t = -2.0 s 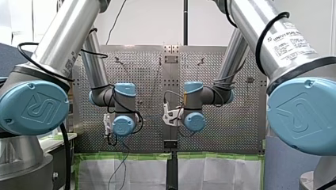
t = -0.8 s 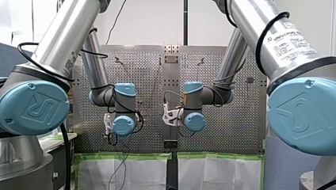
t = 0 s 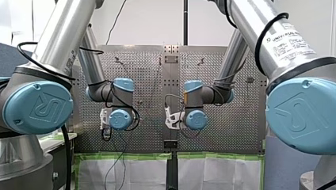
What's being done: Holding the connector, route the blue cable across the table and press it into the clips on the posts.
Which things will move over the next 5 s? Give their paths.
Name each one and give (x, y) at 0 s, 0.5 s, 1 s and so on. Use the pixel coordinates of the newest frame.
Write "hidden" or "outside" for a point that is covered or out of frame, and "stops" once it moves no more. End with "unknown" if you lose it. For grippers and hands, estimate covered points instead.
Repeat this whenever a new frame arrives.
blue cable with connector: (119, 159) (117, 157) (114, 154) (110, 151) (103, 147) (100, 143) (100, 139) (99, 137) stops
robot's left gripper: (133, 114) (132, 114) (124, 101) (116, 86) (112, 79) (105, 75) (106, 65) (105, 59) (106, 57) (103, 57) (103, 61)
robot's right gripper: (182, 118) (181, 118) (171, 96) (165, 74) (152, 78) (149, 71) (148, 63) (145, 62) (143, 61) (139, 61) (139, 57)

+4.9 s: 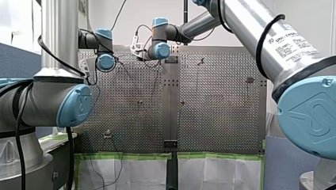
blue cable with connector: (100, 135) (99, 135) (98, 135) (96, 134) (96, 134) (100, 133) (102, 133) (104, 132) (106, 131) stops
robot's left gripper: (103, 60) (103, 59) (106, 61) (103, 61) (103, 62) (102, 65) (104, 67) (107, 61) (115, 53) (122, 55) (125, 56)
robot's right gripper: (139, 57) (139, 60) (142, 61) (144, 61) (145, 60) (146, 61) (147, 61) (147, 62) (149, 61) stops

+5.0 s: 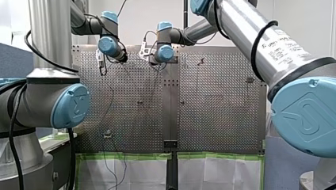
robot's left gripper: (125, 56) (122, 56) (125, 56) (127, 58) (129, 59) (130, 58) (128, 60) (126, 69) (125, 80) (124, 97) (125, 96)
robot's right gripper: (151, 61) (150, 62) (149, 62) (149, 62) (149, 61) (149, 61) (149, 61) (148, 64) (149, 75) (149, 85) (152, 95)

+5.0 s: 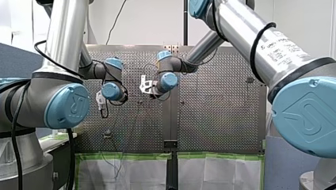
blue cable with connector: (108, 130) (106, 126) (107, 124) (108, 124) (106, 123) (105, 123) (104, 123) (104, 122) (106, 120) (107, 119) (108, 117)
robot's left gripper: (125, 96) (128, 101) (127, 107) (127, 102) (128, 103) (126, 100) (125, 102) (126, 104) (128, 101) (132, 96) (146, 98)
robot's right gripper: (152, 95) (157, 107) (160, 105) (161, 104) (164, 103) (167, 100) (167, 100) (167, 100) (166, 100) (168, 101) (170, 101)

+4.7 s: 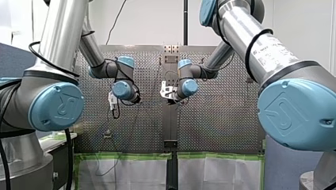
blue cable with connector: (108, 118) (109, 117) (110, 115) (110, 115) (110, 115) (110, 114) (110, 114) (109, 113) (109, 111) (110, 108) (113, 104)
robot's left gripper: (137, 96) (151, 102) (151, 101) (151, 101) (153, 102) (152, 103) (152, 104) (149, 99) (149, 88) (148, 76) (149, 57)
robot's right gripper: (169, 101) (170, 101) (171, 101) (172, 101) (172, 101) (172, 101) (172, 101) (174, 92) (174, 79) (175, 65) (178, 51)

